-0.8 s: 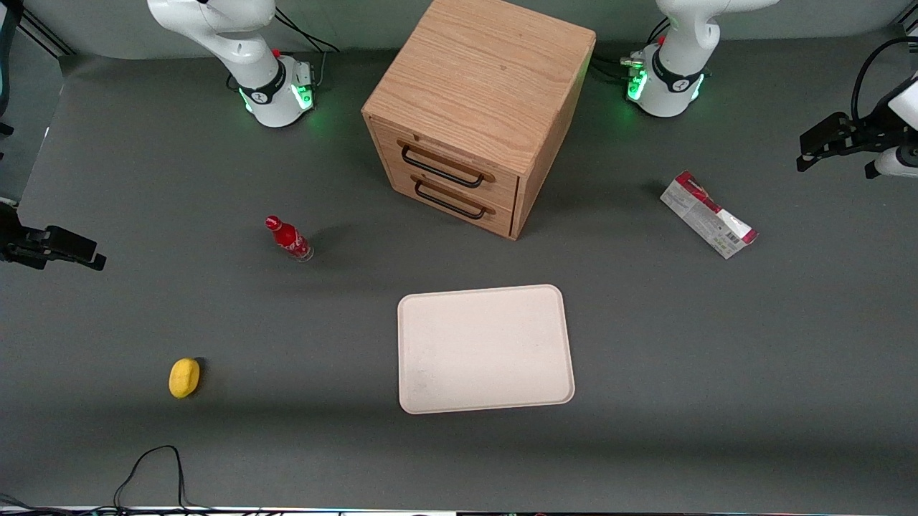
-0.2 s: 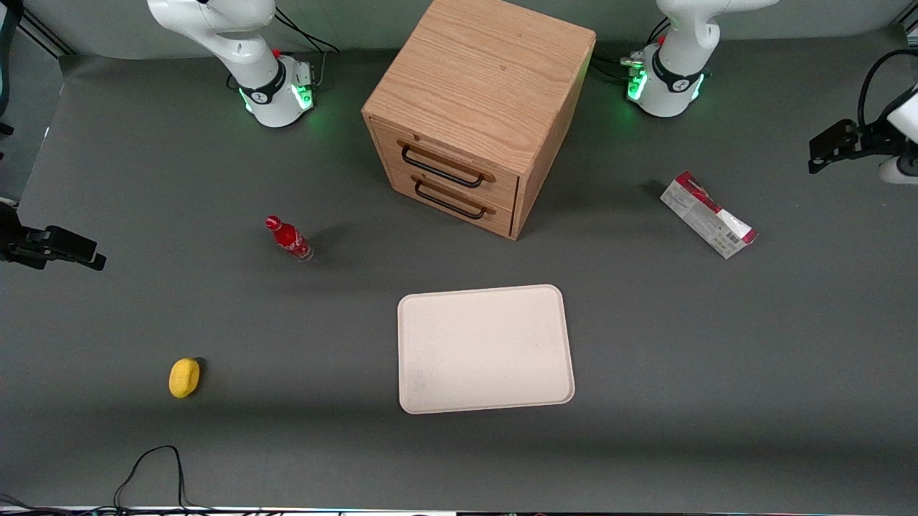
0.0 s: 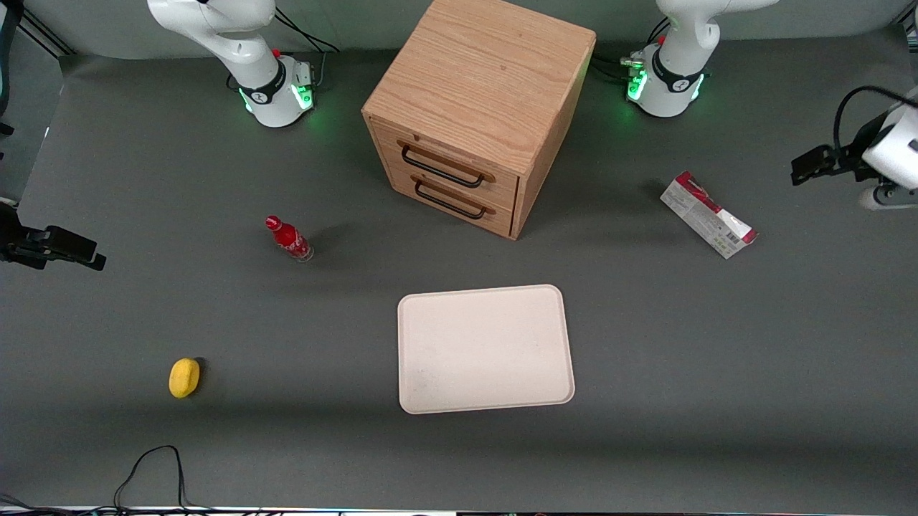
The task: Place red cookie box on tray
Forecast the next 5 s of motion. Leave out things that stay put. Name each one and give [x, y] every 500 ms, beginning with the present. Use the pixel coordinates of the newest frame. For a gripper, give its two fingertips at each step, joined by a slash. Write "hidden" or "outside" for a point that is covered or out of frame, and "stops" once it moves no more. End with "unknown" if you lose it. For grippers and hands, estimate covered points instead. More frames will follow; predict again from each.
red and white cookie box: [709, 215] [709, 215] [709, 215] [708, 215] [711, 219] [745, 234] [741, 257] [658, 285] [581, 311] [552, 333] [552, 336]
gripper: [796, 180]/[854, 176] [745, 220]/[784, 200] [712, 229]/[742, 208] [702, 225]/[718, 212] [708, 216]/[709, 216] [747, 239]/[748, 238] [770, 256]/[772, 256] [663, 289]/[665, 289] [579, 314]/[580, 314] [551, 335]/[553, 335] [547, 341]/[559, 340]

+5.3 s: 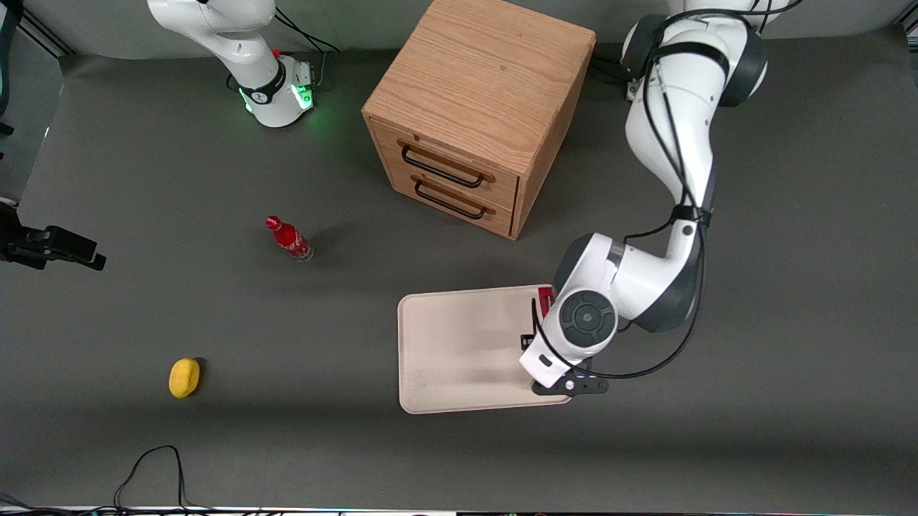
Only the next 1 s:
gripper: [540, 347]/[572, 346] [644, 343]/[697, 343] [739, 252]/[797, 255]

